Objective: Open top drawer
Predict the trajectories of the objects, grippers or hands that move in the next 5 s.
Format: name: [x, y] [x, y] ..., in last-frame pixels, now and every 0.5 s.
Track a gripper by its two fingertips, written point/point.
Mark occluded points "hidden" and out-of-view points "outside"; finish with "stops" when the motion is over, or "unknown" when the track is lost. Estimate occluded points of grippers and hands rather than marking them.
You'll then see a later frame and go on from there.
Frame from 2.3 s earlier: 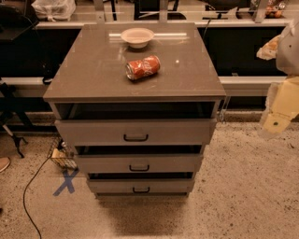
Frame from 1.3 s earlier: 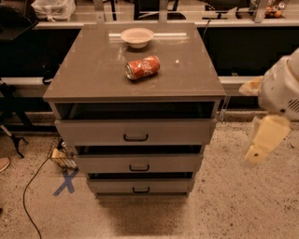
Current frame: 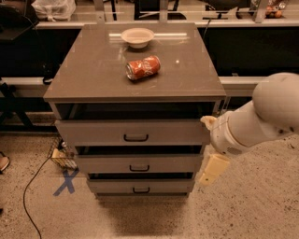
gray top drawer: [136, 125] [136, 125] [136, 125] [136, 125] [136, 125] [136, 125] [136, 125] [136, 129] [135, 135] stops
robot gripper with yellow fingers: [202, 119]/[202, 183] [191, 114]/[187, 174] [188, 114]/[185, 174] [182, 115]/[181, 171] [177, 114]/[177, 166] [172, 112]/[171, 162] [168, 115]/[166, 155] [174, 123]/[171, 145] [178, 135]/[177, 153] stops

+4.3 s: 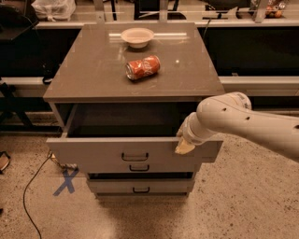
robot gripper with yellow fingers: [178, 134]/[177, 152] [179, 135]/[178, 153] [179, 136]/[178, 154] [180, 139]/[180, 157] [181, 140]/[180, 158] [181, 135]/[181, 162] [182, 122]/[183, 176] [176, 125]/[183, 180] [178, 127]/[187, 181] [178, 135]/[183, 174] [179, 143]/[182, 171]

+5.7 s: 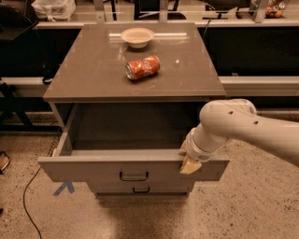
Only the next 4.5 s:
gray top drawer: [134, 144] [134, 147] [134, 149] [134, 150] stops
robot gripper with yellow fingers: [180, 152]/[182, 172] [183, 159]/[184, 178] [184, 162]/[185, 183] [185, 163]/[186, 184] [185, 164]/[186, 184] [185, 164]/[186, 184] [185, 164]/[186, 184] [187, 166]/[190, 192] [192, 158]/[196, 199] [199, 145]/[204, 204]

